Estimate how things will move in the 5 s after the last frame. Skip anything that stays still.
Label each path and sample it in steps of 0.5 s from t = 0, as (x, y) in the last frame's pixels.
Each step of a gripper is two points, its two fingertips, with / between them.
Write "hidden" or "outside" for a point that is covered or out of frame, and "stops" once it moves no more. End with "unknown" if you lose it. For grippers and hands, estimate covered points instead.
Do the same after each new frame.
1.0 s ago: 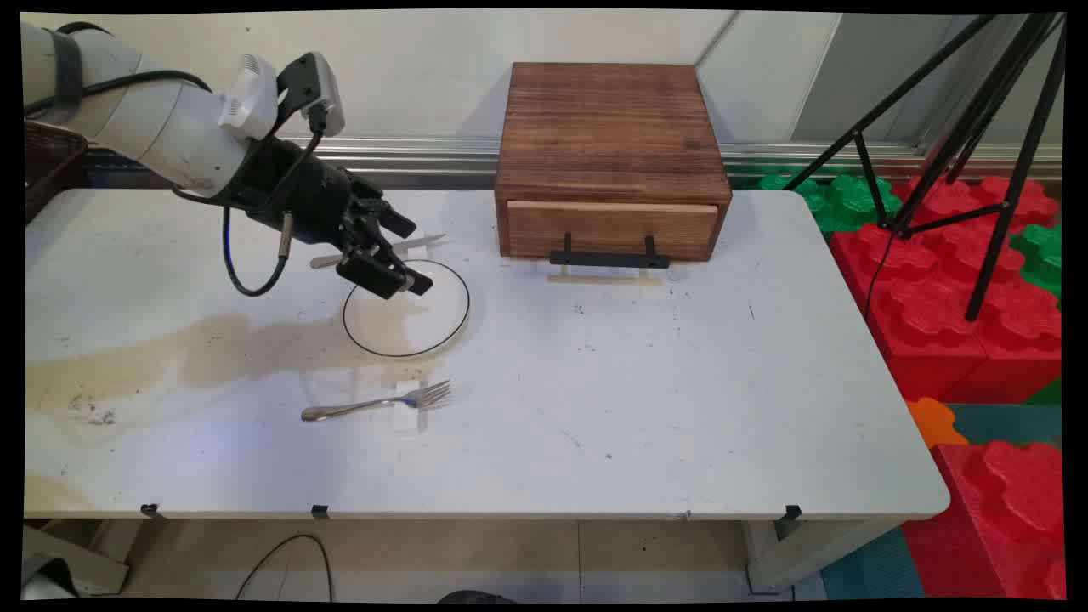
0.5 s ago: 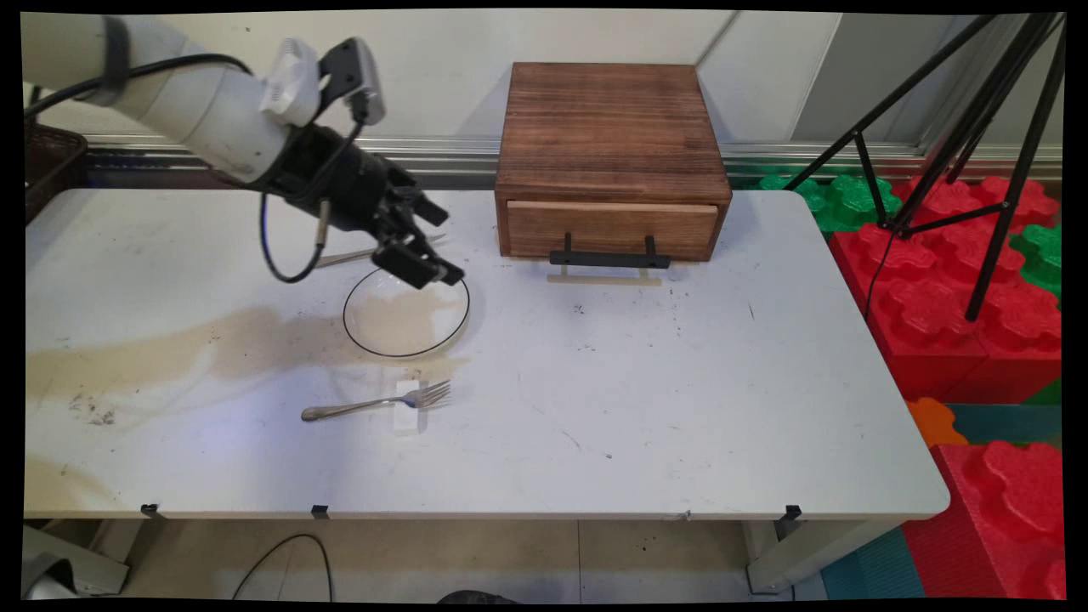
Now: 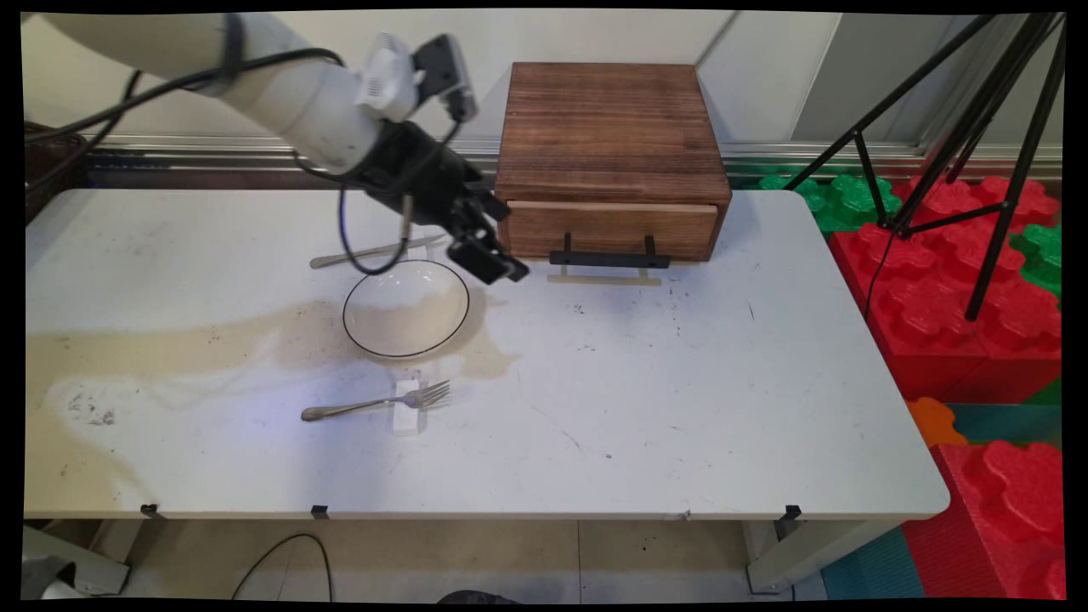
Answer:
wooden drawer with black handle: (609, 190) (609, 190) (609, 190) (609, 190) (609, 190) (609, 190) (609, 190) (609, 197) (610, 211) (612, 225) (614, 240)
black two-finger gripper: (507, 212)/(524, 272) (553, 215)/(572, 275) (592, 219)/(610, 279) (614, 222)/(633, 279) (629, 232)/(646, 285) (632, 242)/(648, 297) (631, 253)/(644, 308) (626, 263)/(640, 319) (615, 282)/(626, 340) (603, 302)/(613, 362) (600, 322)/(610, 384)

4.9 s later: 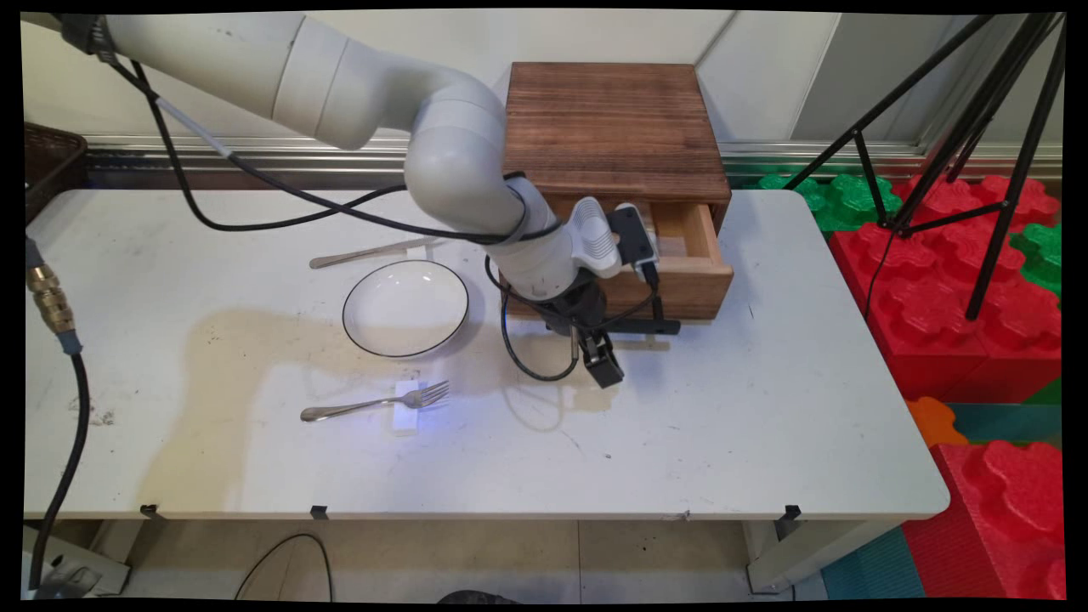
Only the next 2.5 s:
wooden drawer with black handle: (614, 238) (615, 252) (616, 267) (618, 283) (619, 297) (620, 305)
black two-finger gripper: (600, 320)/(610, 381) (597, 340)/(606, 406) (593, 364)/(601, 433) (588, 387)/(596, 461) (585, 410)/(591, 486) (582, 421)/(588, 500)

